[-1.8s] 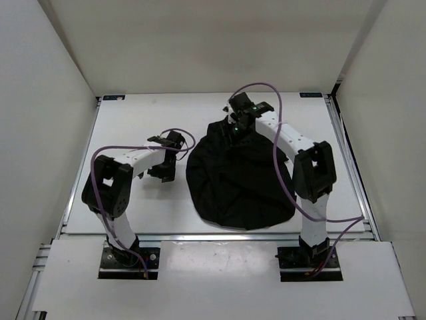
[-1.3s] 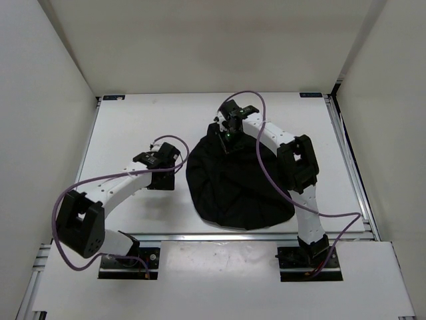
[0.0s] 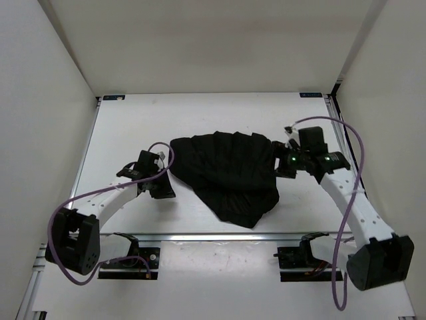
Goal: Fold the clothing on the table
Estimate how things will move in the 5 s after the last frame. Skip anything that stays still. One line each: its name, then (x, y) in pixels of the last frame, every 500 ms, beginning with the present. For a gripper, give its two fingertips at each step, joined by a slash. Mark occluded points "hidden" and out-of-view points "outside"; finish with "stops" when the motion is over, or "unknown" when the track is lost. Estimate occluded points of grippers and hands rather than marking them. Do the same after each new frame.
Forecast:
black pleated skirt: (230, 173) (231, 173) (231, 172) (230, 172) (229, 166) (219, 160) (214, 167) (212, 166) (212, 166) (213, 165) (217, 160)
robot's left gripper: (174, 195)/(175, 195) (215, 182)/(215, 182) (219, 199)/(225, 202) (220, 206)/(223, 208) (209, 177)/(209, 177) (179, 187)/(179, 187) (175, 191)/(179, 190) (193, 185)/(199, 185) (195, 184)/(204, 184) (189, 185)/(199, 185) (197, 187)/(198, 187)
robot's right gripper: (258, 171)/(271, 174) (248, 193)/(257, 194) (255, 190)/(265, 192) (255, 189)/(265, 192) (255, 199)/(265, 202) (249, 185)/(259, 188) (245, 181)/(256, 183) (237, 169)/(248, 170) (245, 172)/(256, 173) (252, 171)/(263, 173) (256, 169)/(267, 171)

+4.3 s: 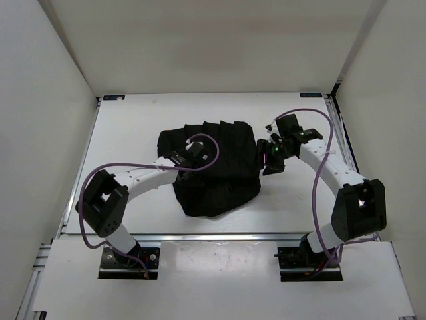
black pleated skirt: (212, 166) (216, 162) (219, 157) (217, 157) (212, 158) (211, 157) (206, 157) (202, 158) (198, 158) (200, 156) (206, 151)
robot's left gripper: (190, 184)/(200, 185) (191, 189)/(199, 189) (203, 176)/(203, 176) (184, 156)/(184, 156) (187, 162)/(187, 162) (181, 153)/(181, 153) (169, 151)/(169, 151) (170, 156)/(170, 156) (169, 161)/(169, 161) (169, 161)/(169, 161) (170, 168)/(170, 168)
robot's right gripper: (251, 171)/(262, 173) (255, 170)/(266, 172) (251, 171)/(262, 173) (228, 171)/(238, 170) (216, 184)/(216, 184) (236, 206)/(236, 206) (265, 197)/(266, 197) (221, 178)/(228, 176) (212, 190)/(219, 188) (227, 188)/(228, 188) (262, 180)/(262, 180)

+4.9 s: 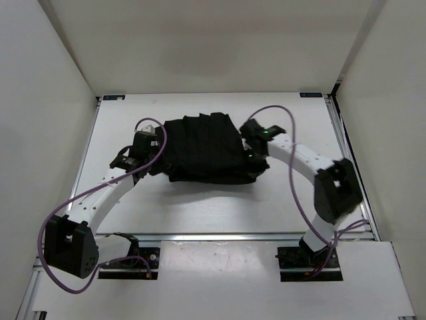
black pleated skirt: (204, 151) (215, 153) (213, 163) (209, 172) (206, 176) (206, 177) (209, 174) (213, 170) (218, 166) (224, 145) (213, 140)
robot's left gripper: (169, 166)/(169, 166) (176, 169)/(176, 169) (175, 175)/(175, 175) (176, 198)/(176, 198) (173, 205)/(182, 199) (167, 205)/(181, 193) (172, 192)/(182, 184) (178, 198)/(178, 198) (182, 190)/(182, 190) (238, 108)/(238, 108) (169, 168)/(169, 168)
robot's right gripper: (251, 179)/(251, 179) (273, 190)/(278, 191) (264, 192)/(267, 193) (256, 190)/(259, 191) (221, 172)/(224, 172) (220, 168)/(222, 168) (224, 169)/(227, 169) (232, 167)/(235, 167) (240, 167)/(242, 167) (267, 174)/(269, 175) (258, 177)/(261, 179)

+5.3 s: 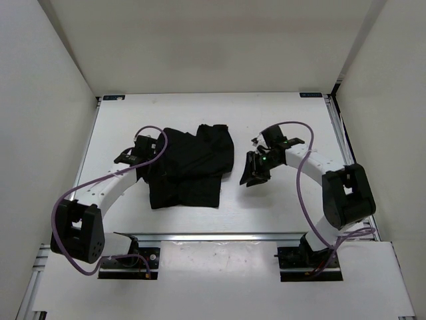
black pleated skirt: (190, 167) (190, 169) (198, 165) (214, 160) (220, 159) (229, 107) (224, 161) (225, 187) (229, 189) stops
robot's left gripper: (162, 178)/(162, 178) (164, 185)/(164, 185) (167, 188)/(167, 188) (173, 189)/(173, 189) (176, 180)/(176, 180) (173, 88)/(173, 88) (178, 179)/(178, 179) (176, 202)/(176, 202) (176, 203)/(176, 203) (173, 196)/(179, 188) (178, 204)/(178, 204)
robot's right gripper: (241, 183)/(246, 185) (224, 187)/(230, 191) (220, 191)/(220, 191) (263, 175)/(263, 175) (261, 176)/(261, 176) (276, 86)/(276, 86) (271, 175)/(271, 175) (267, 212)/(267, 212) (276, 215)/(276, 215) (276, 200)/(282, 205) (271, 200)/(271, 200)

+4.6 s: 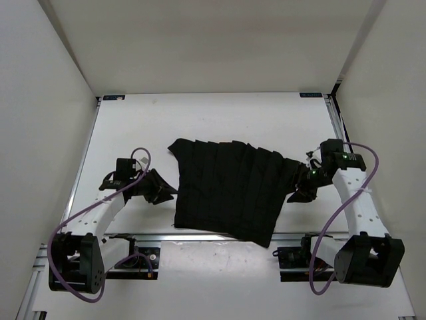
black pleated skirt: (231, 189) (231, 189) (233, 180) (233, 165) (229, 158) (224, 152) (224, 151) (224, 151) (224, 151) (225, 152) (223, 160)
robot's left gripper: (174, 196)/(177, 192) (182, 205)/(182, 205) (182, 192)/(182, 192) (190, 170)/(190, 170) (187, 174)/(187, 174) (185, 176)/(185, 176) (180, 163)/(187, 158) (172, 196)/(180, 190) (180, 191)/(186, 186) (189, 190)/(189, 190) (185, 190)/(185, 190)
robot's right gripper: (279, 195)/(286, 200) (267, 202)/(267, 202) (263, 195)/(263, 195) (265, 144)/(265, 144) (274, 177)/(274, 177) (267, 151)/(267, 151) (275, 152)/(282, 155) (272, 176)/(282, 182) (271, 177)/(281, 183) (271, 180)/(280, 185) (267, 180)/(267, 180)

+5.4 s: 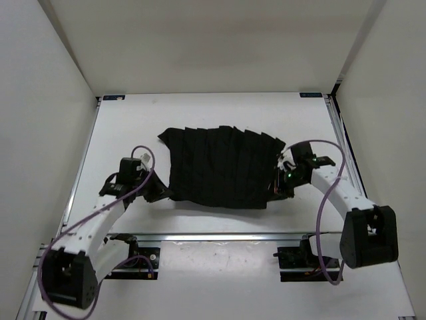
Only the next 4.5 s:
black pleated skirt: (222, 167) (230, 144) (234, 139) (236, 133) (237, 121) (237, 109) (227, 132) (229, 191) stops
robot's left gripper: (172, 193)/(172, 193) (182, 182)/(182, 182) (181, 86)/(181, 86) (178, 112)/(178, 112) (178, 106)/(178, 106) (187, 81)/(187, 81) (171, 127)/(171, 127) (177, 175)/(177, 175) (179, 174)/(179, 174) (185, 179)/(185, 179)
robot's right gripper: (265, 199)/(265, 199) (270, 160)/(270, 160) (292, 98)/(292, 98) (295, 116)/(295, 116) (293, 110)/(293, 110) (292, 81)/(292, 81) (281, 130)/(281, 130) (273, 178)/(273, 178) (276, 180)/(276, 180) (270, 199)/(270, 199)

